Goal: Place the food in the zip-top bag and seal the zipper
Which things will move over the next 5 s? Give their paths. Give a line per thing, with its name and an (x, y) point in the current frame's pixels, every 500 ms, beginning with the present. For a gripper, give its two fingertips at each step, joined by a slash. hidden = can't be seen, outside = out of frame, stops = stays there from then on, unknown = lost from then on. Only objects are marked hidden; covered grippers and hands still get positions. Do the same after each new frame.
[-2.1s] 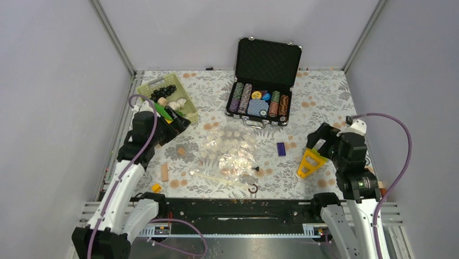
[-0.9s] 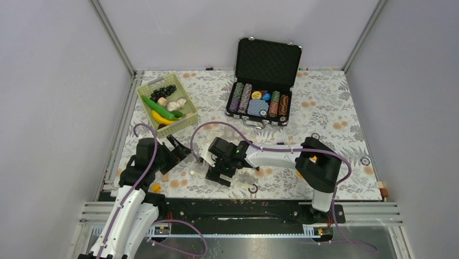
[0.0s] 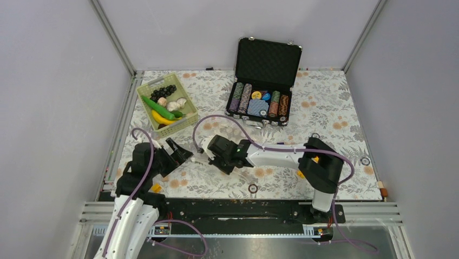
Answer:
clear zip-top bag: (229, 152) (239, 145) (243, 146) (245, 147) (247, 148) (246, 147) (244, 147) (243, 146) (247, 142) (255, 138) (262, 138)
left gripper: (192, 154)/(169, 138) (207, 148)/(181, 131) (227, 139)/(202, 119) (231, 135)/(217, 121) (229, 135)/(224, 129) (230, 136)/(225, 131) (230, 134)/(226, 129) (231, 132)/(227, 127) (232, 132)/(229, 128) (234, 133)/(232, 128) (238, 132)/(233, 120)
right gripper: (211, 162)/(227, 172) (225, 149)/(234, 160) (236, 147)/(244, 156) (236, 148)/(244, 155) (234, 148)/(242, 155) (234, 141)/(240, 151) (237, 132)/(241, 151) (234, 133)/(239, 154) (248, 129)/(253, 148) (272, 125)/(275, 140) (275, 125)/(279, 142)

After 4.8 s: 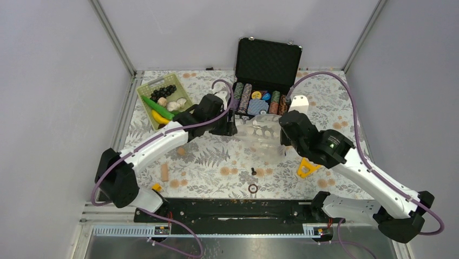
clear zip-top bag: (260, 137) (266, 141) (267, 139) (269, 141) (272, 144) stops
long green chili pepper: (158, 108) (158, 108) (158, 108) (158, 108) (159, 108) (160, 110) (175, 117) (179, 119) (179, 117) (182, 104) (215, 95)
beige garlic bulb: (162, 102) (162, 102) hidden hidden hidden hidden (181, 107) hidden (181, 107) hidden hidden
bunch of dark grapes: (163, 92) (163, 92) hidden (164, 92) (165, 92) (166, 92) (182, 99) (186, 100) stops
white oyster mushroom: (176, 104) (176, 104) (176, 104) (176, 104) (176, 104) (175, 103) (191, 110) (195, 112) (195, 112) (195, 112) hidden
light green plastic basket: (168, 104) (168, 104) (168, 104) (168, 104) (167, 106) (166, 106) (183, 112) (186, 114) stops
yellow banana: (163, 119) (163, 119) (163, 119) (164, 119) (166, 119) (171, 118) (188, 126) stops
small dark green cucumber: (173, 113) hidden (173, 113) (173, 113) (173, 113) (173, 113) (189, 119) (191, 120) (191, 120) (191, 121) hidden
small dark brown fruit: (161, 126) hidden (161, 126) (161, 126) (160, 127) (160, 127) (175, 134) stops
small black pawn-shaped piece: (253, 171) (257, 170) (258, 164) (255, 159) (249, 155) (245, 156) (245, 157) (247, 155) hidden (259, 160) (260, 164)
left gripper: (237, 132)/(235, 126) (240, 131)/(230, 107) (198, 106)/(186, 92) (175, 100)/(172, 87) (163, 114)/(170, 100) (163, 120)/(170, 108) (176, 128)/(185, 116) (177, 125)/(186, 114) (179, 124)/(186, 114) (183, 117)/(188, 110) (211, 120)/(216, 112)
right gripper: (280, 127)/(283, 143) (263, 122)/(270, 141) (260, 119)/(268, 138) (262, 119)/(269, 138) (263, 120)/(271, 140) (263, 121)/(271, 141) (264, 124)/(272, 144) (265, 125)/(272, 145) (265, 125)/(272, 145) (271, 130)/(273, 146) (271, 137)/(273, 147)

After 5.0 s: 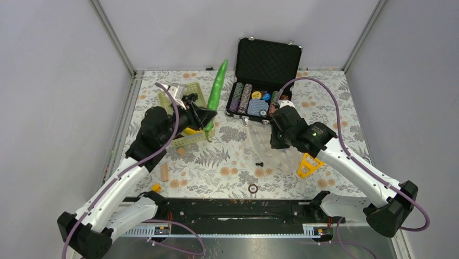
clear zip-top bag: (271, 147) (255, 137) (253, 141) (258, 140) (262, 136) (257, 127) (269, 132) (274, 137) (276, 141) stops
long green chili pepper: (216, 95) (234, 89) (244, 87) (250, 99) (248, 112) (253, 129) (268, 139) (272, 142) (274, 146) stops
small black pawn-shaped piece: (260, 164) (257, 165) (253, 172) (247, 172) (243, 172) (241, 170) (240, 168) (241, 163) (244, 159) (252, 157) (257, 164)
left gripper: (212, 120)/(217, 112) (231, 120)/(237, 110) (242, 119)/(249, 107) (246, 131)/(253, 117) (250, 143)/(258, 125) (250, 131)/(236, 119) (225, 114)/(207, 103) (207, 106)/(193, 92) (190, 106)/(188, 93) (178, 111)/(188, 103) (178, 110)/(187, 103)
right gripper: (271, 137)/(273, 147) (258, 133)/(262, 138) (254, 132)/(258, 137) (253, 128)/(258, 133) (255, 125)/(260, 131) (257, 124)/(262, 129) (273, 129)/(276, 136) (276, 131)/(279, 139) (278, 133)/(279, 142) stops

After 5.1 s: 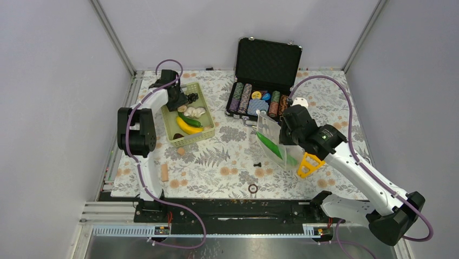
clear zip-top bag: (278, 143) (278, 144) (273, 146) (263, 142) (259, 144) (261, 145) (263, 141) (263, 141) stops
long green chili pepper: (276, 149) (276, 150) (273, 152) (260, 148) (257, 147) (256, 140) (259, 137) stops
beige garlic bulb: (181, 107) (181, 111) (217, 110) (247, 130) (258, 145) (262, 162) (268, 165) stops
small black pawn-shaped piece: (257, 165) (256, 170) (255, 172) (255, 172) (255, 172) (255, 172) (256, 172) (258, 170) (258, 165) (255, 159) (249, 156)
left gripper: (178, 110)/(186, 103) (177, 114)/(184, 106) (213, 114)/(220, 107) (247, 136)/(245, 125) (261, 146)/(255, 132) (262, 147)/(255, 127) (243, 131)/(233, 112) (196, 104)/(190, 86) (182, 109)/(190, 96) (179, 108)/(184, 98) (179, 108)/(183, 100)
right gripper: (280, 135)/(280, 144) (279, 136)/(280, 145) (273, 140)/(277, 146) (265, 137)/(269, 142) (263, 136)/(267, 141) (262, 136)/(266, 140) (266, 136)/(271, 141) (269, 136)/(273, 142) (272, 136)/(276, 142) stops

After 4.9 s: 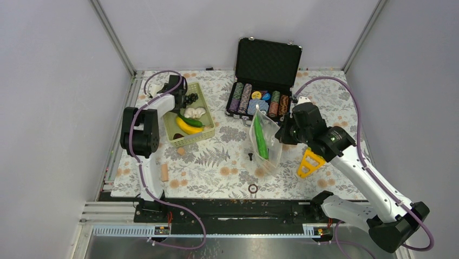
clear zip-top bag: (267, 141) (268, 141) (270, 141) (270, 141) (270, 142) (273, 144) (277, 148) (275, 147) (271, 146) (274, 152) (272, 151)
long green chili pepper: (261, 137) (262, 137) (264, 137) (264, 137) (265, 138) (267, 141) (270, 146) (269, 146) (266, 142) (276, 148) (275, 148)
beige garlic bulb: (270, 166) (270, 166) (271, 166) (271, 166) (272, 167) (277, 168) (284, 170) (281, 169) (278, 168) (290, 175) (287, 173)
bunch of dark grapes: (186, 100) (186, 100) (186, 100) (182, 102) (182, 87) (231, 103) (264, 119) (266, 131) (266, 145) (270, 158) (269, 157)
small black pawn-shaped piece: (250, 156) (246, 157) (246, 157) (250, 156) (254, 158) (258, 162) (260, 165) (260, 167) (260, 167) hidden hidden
left gripper: (179, 108)/(183, 100) (179, 108)/(182, 102) (179, 107)/(182, 102) (176, 105)/(179, 99) (178, 88)/(180, 82) (228, 101)/(229, 97) (262, 117)/(262, 113) (267, 129)/(267, 126) (270, 139)/(269, 134) (265, 141)/(250, 125) (219, 114)/(207, 94)

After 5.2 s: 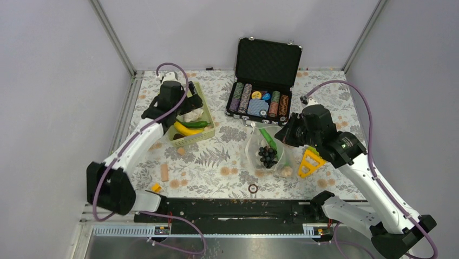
long green chili pepper: (275, 147) (277, 147) (279, 147) (281, 148) (281, 148) stops
white oyster mushroom: (193, 114) (193, 114) (193, 114) (193, 114) (194, 116) (194, 117) (195, 117) (195, 116) (195, 115) (193, 107) (189, 90)
left gripper: (202, 104)/(191, 82) (190, 108)/(192, 90) (183, 118)/(199, 103) (184, 119)/(199, 106) (186, 120)/(199, 109) (189, 121)/(203, 113) (193, 121)/(206, 119) (197, 121)/(206, 120) (196, 118)/(202, 118) (192, 111)/(197, 109) (186, 100)/(190, 95)
right gripper: (275, 136)/(279, 141) (278, 136)/(282, 141) (281, 137)/(285, 142) (282, 137)/(286, 142) (283, 137)/(287, 142) stops

